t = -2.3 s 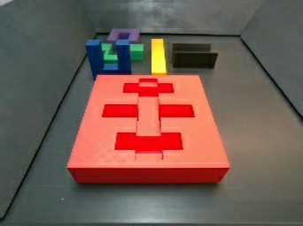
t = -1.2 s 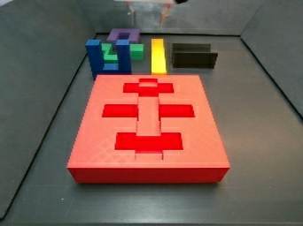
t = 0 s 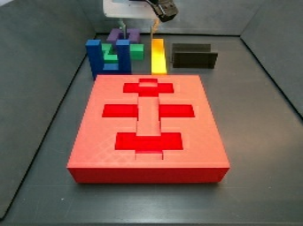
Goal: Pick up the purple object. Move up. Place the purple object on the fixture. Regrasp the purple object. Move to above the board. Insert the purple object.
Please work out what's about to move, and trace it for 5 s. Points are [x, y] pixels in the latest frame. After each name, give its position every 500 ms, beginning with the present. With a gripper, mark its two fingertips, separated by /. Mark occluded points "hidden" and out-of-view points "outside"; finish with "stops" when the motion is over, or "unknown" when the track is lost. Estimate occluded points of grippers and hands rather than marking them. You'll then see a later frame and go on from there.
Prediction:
purple U-shaped block: [124, 38] [124, 38] [124, 38] [123, 38] [123, 38] [122, 37] [121, 37] [120, 37] [118, 34] [119, 22] [132, 9]
gripper: [151, 39]/[126, 38] [147, 40]/[123, 39] [145, 45]/[121, 43] [145, 45]/[121, 43] [144, 47]/[120, 44] [138, 45]/[127, 44] [137, 44]/[127, 43] [135, 44]/[124, 43] [135, 42]/[125, 42] [136, 29]/[124, 28] [151, 8]/[138, 6]

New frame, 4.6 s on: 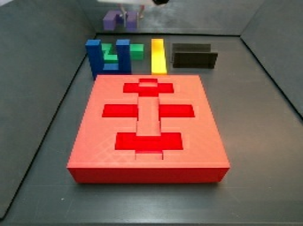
purple U-shaped block: [120, 20] [135, 6] [147, 1] [157, 3] [167, 8] [175, 17] [183, 23] [191, 31] [195, 37] [196, 42] [197, 45]
gripper: [138, 26]/[126, 25] [154, 4]/[141, 3] [168, 3]/[154, 2] [178, 5]/[163, 5] [189, 9]/[174, 8] [197, 16]/[182, 16] [205, 23]/[190, 22] [213, 31]/[198, 31] [220, 37]/[206, 37] [223, 42]/[209, 42] [218, 44]/[204, 44]

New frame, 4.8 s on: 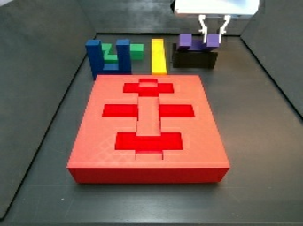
gripper: [219, 43]/[205, 43] [218, 46]/[204, 47] [235, 38]/[203, 39] [239, 33]/[207, 32] [241, 33]/[209, 31] [240, 32]/[209, 30] [236, 30]/[204, 30] [237, 29]/[204, 30] [232, 32]/[199, 33] [233, 32]/[201, 33] [232, 41]/[201, 43]

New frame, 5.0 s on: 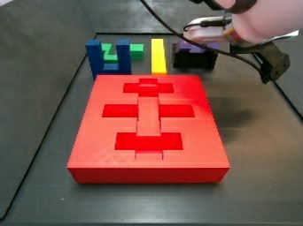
purple U-shaped block: [196, 47] [196, 47] [196, 47] [196, 47] [194, 47] [192, 47] [193, 29] [198, 0] hidden hidden hidden
gripper: [232, 41]/[201, 43] [229, 44]/[199, 46] [227, 45]/[198, 46] [218, 44]/[204, 45] [214, 46]/[201, 46] [212, 46]/[199, 46] [216, 29]/[202, 29] outside outside outside outside

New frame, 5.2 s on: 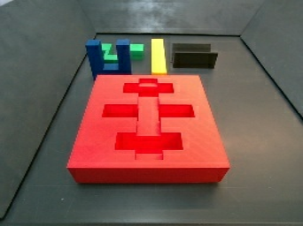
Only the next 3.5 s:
purple U-shaped block: hidden hidden hidden [167, 94] [169, 111] [164, 117] [155, 118] [148, 120]
gripper: outside outside [201, 29]/[167, 30] [218, 85]/[186, 87] [214, 101]/[184, 102] [205, 108]/[177, 109] [195, 108]/[168, 109] [185, 110]/[158, 110]

